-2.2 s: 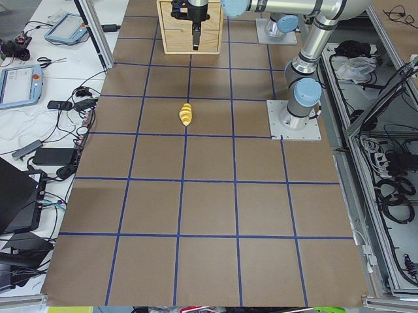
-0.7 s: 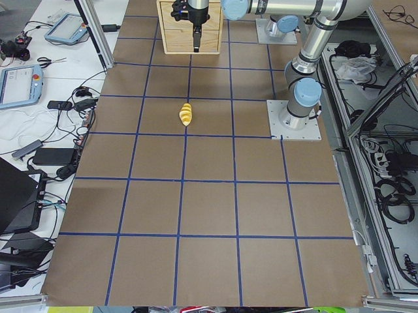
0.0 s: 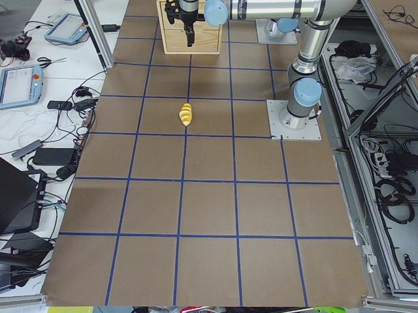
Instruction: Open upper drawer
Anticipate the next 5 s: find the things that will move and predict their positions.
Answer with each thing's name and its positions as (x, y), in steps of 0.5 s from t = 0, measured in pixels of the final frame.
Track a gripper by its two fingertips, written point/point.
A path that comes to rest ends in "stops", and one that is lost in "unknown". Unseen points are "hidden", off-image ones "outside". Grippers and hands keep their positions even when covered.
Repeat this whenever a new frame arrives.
black robot gripper: (189, 47)/(192, 44) (188, 42)/(192, 39) (190, 37)/(194, 34) (193, 33)/(198, 30) (194, 32)/(199, 30) (195, 32)/(200, 29) (196, 32)/(200, 30) (196, 33)/(200, 30) stops

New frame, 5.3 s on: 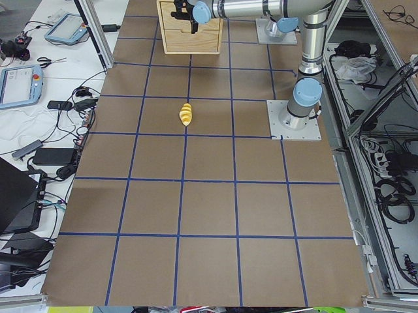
wooden upper drawer with black handle: (190, 10) (190, 10) (190, 11) (190, 11) (190, 12) (190, 14) (190, 16) (190, 18) (190, 19) (190, 21) (190, 23)
black robot gripper: (193, 34)/(197, 31) (193, 35)/(197, 32) (192, 36)/(196, 33) (192, 36)/(195, 34) (190, 37)/(194, 35) (187, 40)/(191, 37) (184, 42)/(188, 40) (182, 44)/(185, 41) (180, 45)/(183, 42) (180, 48)/(183, 45) (181, 51)/(184, 48)

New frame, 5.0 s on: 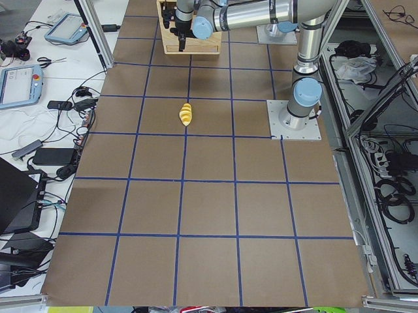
black robot gripper: (181, 52)/(184, 48) (182, 52)/(184, 49) (182, 53)/(184, 50) (183, 54)/(185, 50) (185, 55)/(187, 52) (188, 59)/(189, 56) (189, 61)/(189, 58) (191, 59)/(192, 56) (195, 55)/(195, 52) (197, 52)/(197, 49) (198, 52)/(198, 48)

